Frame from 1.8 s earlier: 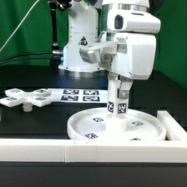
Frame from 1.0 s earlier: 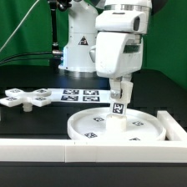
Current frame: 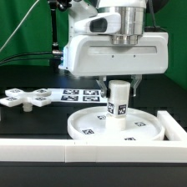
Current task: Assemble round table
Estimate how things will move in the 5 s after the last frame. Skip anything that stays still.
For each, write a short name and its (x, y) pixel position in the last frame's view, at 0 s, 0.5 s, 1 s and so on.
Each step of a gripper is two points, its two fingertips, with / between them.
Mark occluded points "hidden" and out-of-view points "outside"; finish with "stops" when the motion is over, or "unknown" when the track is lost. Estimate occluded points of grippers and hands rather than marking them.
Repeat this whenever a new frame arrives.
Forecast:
gripper: (109, 97)/(128, 96) (107, 97)/(128, 97) (108, 97)/(126, 98) (112, 96)/(124, 99) (111, 95)/(127, 99) (108, 97)/(137, 98) (106, 98)/(138, 97) (107, 99)/(137, 96) (108, 100)/(132, 95) (110, 100)/(122, 95) (115, 101)/(117, 95)

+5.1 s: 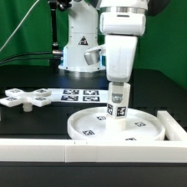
gripper: (116, 101)/(117, 95) (123, 102)/(113, 95) (127, 102)/(115, 96) (123, 101)/(115, 97) (120, 101)/(118, 97) (116, 99)/(126, 97) (114, 99)/(130, 98) (106, 99)/(126, 100) (105, 99)/(125, 100) (106, 99)/(121, 101) (108, 98)/(120, 102)

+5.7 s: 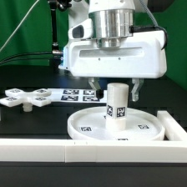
gripper: (102, 98)/(130, 100) (99, 100)/(131, 99) (100, 103)/(130, 99) (104, 102)/(128, 98) (111, 103)/(126, 98) (119, 103)/(123, 97) (126, 103)/(120, 96) (123, 103)/(116, 98) (121, 103)/(115, 99) (116, 102)/(118, 99) (110, 101)/(121, 99)

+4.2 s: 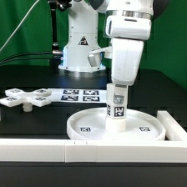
gripper: (120, 103)/(117, 99) (113, 102)/(118, 99) (111, 100)/(126, 99) (109, 100)/(128, 100) (108, 99)/(128, 101) (108, 98)/(127, 102) (110, 98)/(122, 103) (114, 97)/(120, 103) (117, 97)/(116, 103) (121, 94)/(123, 104) (128, 82)/(135, 91)

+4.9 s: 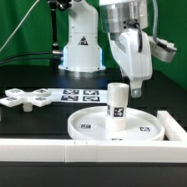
gripper: (128, 85)/(135, 94) (126, 78)/(132, 85) (120, 80)/(138, 86) (116, 84)/(143, 87) (107, 87)/(138, 86) (97, 88)/(127, 85) (67, 91)/(96, 90) (49, 91)/(78, 91) (27, 89)/(56, 91) (18, 89)/(46, 90) (5, 88)/(33, 89)

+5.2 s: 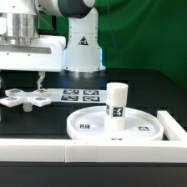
white cross-shaped table base: (27, 98) (27, 98) (27, 98) (27, 98) (27, 98) (27, 98) (27, 98) (27, 98) (27, 98) (28, 97) (31, 97)
gripper: (5, 89)/(33, 90) (11, 93)/(38, 94) (11, 94)/(39, 94) (10, 93)/(38, 94) (11, 94)/(39, 94) (13, 92)/(40, 93) (13, 93)/(39, 94) (13, 95)/(40, 96) (13, 97)/(40, 98) (17, 98)/(36, 98) (23, 97)/(40, 98)

